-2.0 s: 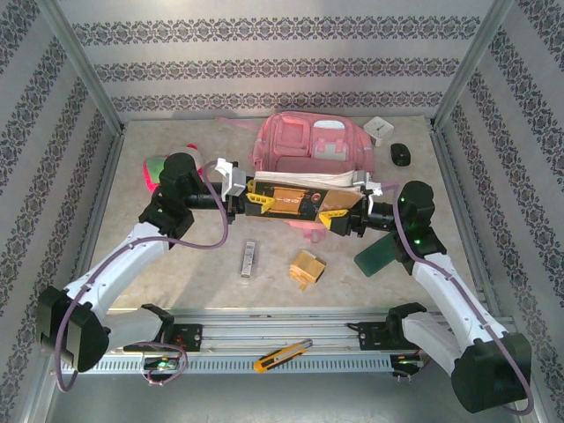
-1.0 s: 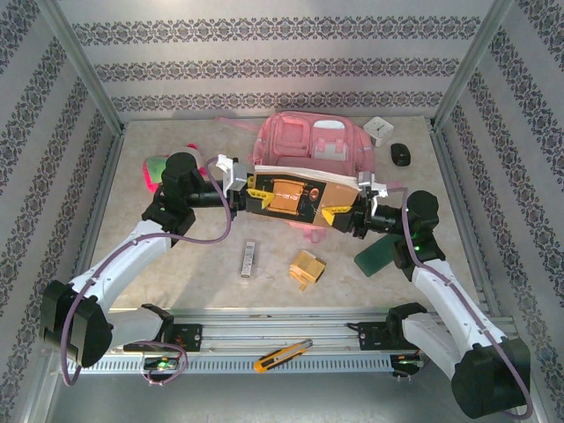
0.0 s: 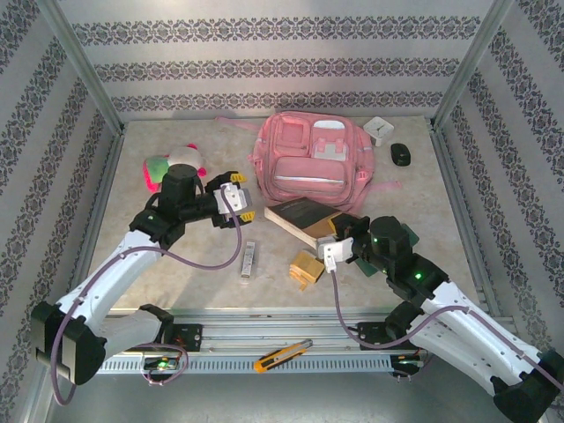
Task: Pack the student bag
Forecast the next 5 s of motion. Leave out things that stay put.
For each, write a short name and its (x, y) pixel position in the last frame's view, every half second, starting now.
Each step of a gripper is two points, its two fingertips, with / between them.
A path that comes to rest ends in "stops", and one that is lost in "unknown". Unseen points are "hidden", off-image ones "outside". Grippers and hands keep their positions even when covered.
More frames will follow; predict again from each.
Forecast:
brown and black book: (315, 221) (343, 191) (366, 179) (376, 181) (383, 177) (388, 175) (351, 197) (321, 200) (300, 174) (285, 163) (284, 167)
pink backpack: (313, 169) (313, 169) (313, 169) (309, 171) (302, 175) (296, 178) (294, 179) stops
robot's left gripper: (246, 183)/(253, 211) (257, 181)/(263, 207) (290, 172)/(292, 196) (294, 184)/(294, 191) (278, 192)/(278, 192) (281, 159)/(281, 159) (279, 153)/(279, 154) (279, 152)/(279, 152) (278, 149)/(278, 149) (277, 146)/(277, 147) (275, 145)/(275, 145)
robot's right gripper: (329, 224)/(329, 221) (357, 195)/(360, 192) (376, 192)/(380, 191) (375, 201)/(378, 202) (365, 196)/(368, 197) (391, 190)/(394, 192) (376, 219)/(378, 221) (327, 209)/(328, 212) (308, 184)/(309, 186) (293, 173)/(294, 175) (297, 178)/(300, 190)

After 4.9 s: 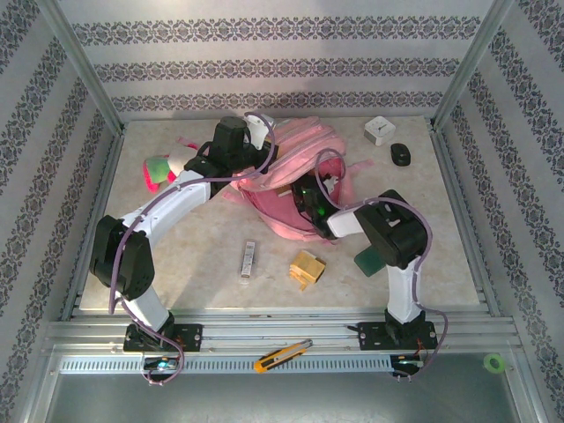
pink backpack: (291, 177) (288, 176) (286, 174) (283, 173) (279, 174) (277, 173) (277, 173) (278, 173) (284, 167) (293, 164) (295, 164)
robot's left gripper: (276, 146)/(276, 146) (273, 144)/(274, 144) (272, 143)/(272, 143) (270, 148)/(270, 148) (275, 171)/(275, 171) (282, 203)/(285, 206) (237, 154)/(251, 158) (226, 187)/(238, 187) (226, 191)/(238, 191) (238, 200)/(247, 201) (254, 203)/(262, 206)
robot's right gripper: (294, 175)/(297, 185) (305, 192)/(307, 201) (294, 183)/(295, 186) (304, 183)/(308, 192) (326, 192)/(337, 198) (322, 205)/(337, 201) (304, 222)/(310, 203) (297, 233)/(296, 213) (303, 208)/(303, 208) (325, 182)/(325, 182) (324, 182)/(324, 182)

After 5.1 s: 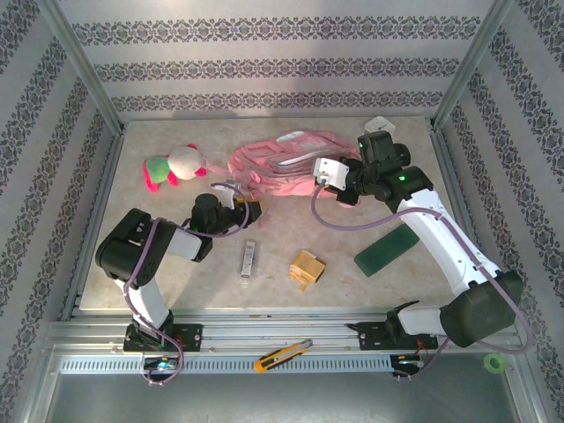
pink backpack: (295, 164) (293, 163) (288, 163) (282, 164) (286, 169) (291, 173) (294, 174) (296, 175) (296, 180) (295, 187) (295, 187)
robot's left gripper: (254, 201)/(262, 203) (260, 196)/(260, 196) (276, 202)/(277, 203) (298, 203)/(298, 203) (271, 189)/(280, 211) (272, 189)/(277, 219) (286, 186)/(288, 212) (285, 193)/(285, 199) (284, 209)/(284, 211) stops
robot's right gripper: (324, 182)/(324, 182) (324, 180)/(324, 179) (317, 185)/(317, 185) (316, 183)/(316, 183) (325, 199)/(325, 199) (326, 200)/(326, 200) (327, 203)/(327, 202) (328, 200)/(328, 199) (331, 199)/(344, 186) (297, 226)/(311, 225) (290, 210)/(302, 214)

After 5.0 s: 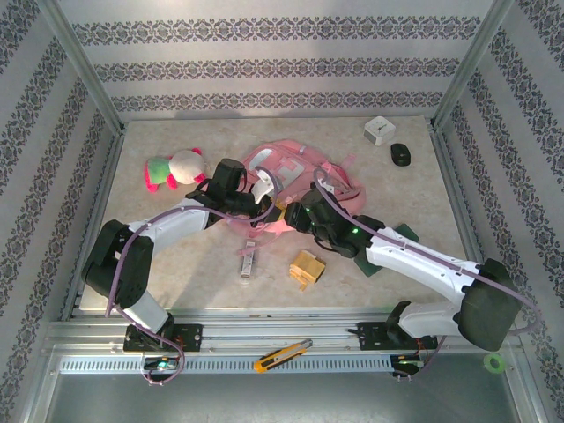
pink backpack: (295, 187) (295, 187) (295, 187) (294, 187) (291, 188) (286, 189) stops
robot's left gripper: (285, 210)/(286, 212) (286, 209)/(287, 211) (286, 209)/(287, 211) (286, 209)/(287, 211) (281, 211)/(282, 213) (279, 214)/(279, 216) (278, 216)/(278, 218) (273, 211)/(273, 214) (265, 201)/(269, 217) (230, 194)/(247, 201) (233, 210)/(246, 207)
robot's right gripper: (290, 210)/(303, 214) (300, 207)/(306, 209) (303, 207)/(309, 208) (303, 205)/(307, 206) (313, 211)/(313, 211) (319, 217)/(319, 217) (312, 216)/(317, 216) (319, 217)/(319, 217) (306, 235)/(306, 235) (299, 239)/(299, 239) (288, 244)/(288, 244)

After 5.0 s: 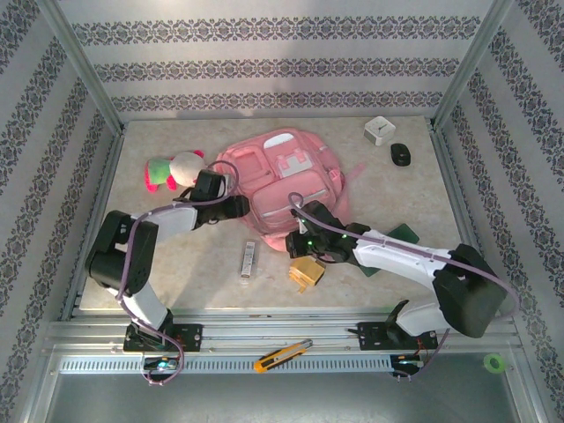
robot's left gripper: (233, 209)/(247, 207) (241, 185)/(254, 197) (272, 213)/(272, 231) (268, 220)/(268, 220) (262, 217)/(262, 219) (292, 219)/(291, 234) (276, 218)/(276, 219) (274, 216)/(274, 235) (290, 222)/(289, 242) (292, 234)/(292, 234) (293, 233)/(293, 233)
robot's right gripper: (288, 244)/(288, 244) (284, 234)/(284, 234) (281, 235)/(281, 235) (296, 228)/(296, 228) (304, 231)/(304, 231) (302, 233)/(302, 233) (314, 224)/(314, 224) (303, 233)/(303, 233) (302, 235)/(302, 235) stops

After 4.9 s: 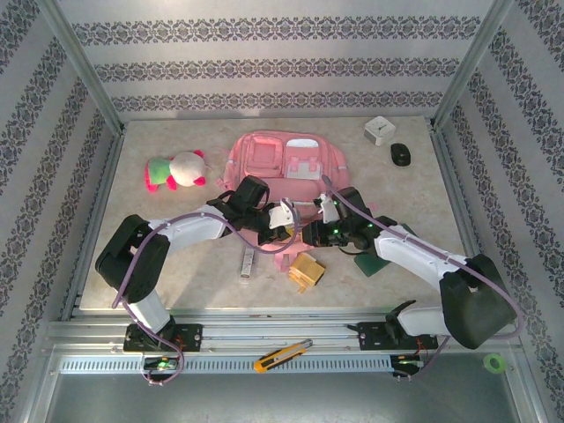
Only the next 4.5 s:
robot's left gripper: (293, 233)/(293, 234) (295, 231)/(295, 231) (296, 230)/(296, 231) (292, 223)/(293, 224) (274, 222)/(274, 228) (295, 224)/(295, 244) (296, 224)/(296, 224) (277, 222)/(277, 222) (273, 220)/(273, 227) (261, 200)/(264, 222)
robot's right gripper: (301, 237)/(304, 237) (303, 237)/(306, 236) (304, 237)/(306, 237) (311, 229)/(311, 229) (313, 230)/(313, 230) (313, 234)/(313, 234) (320, 229)/(320, 229) (342, 214)/(342, 214) (338, 202)/(344, 203) (316, 222)/(327, 221)

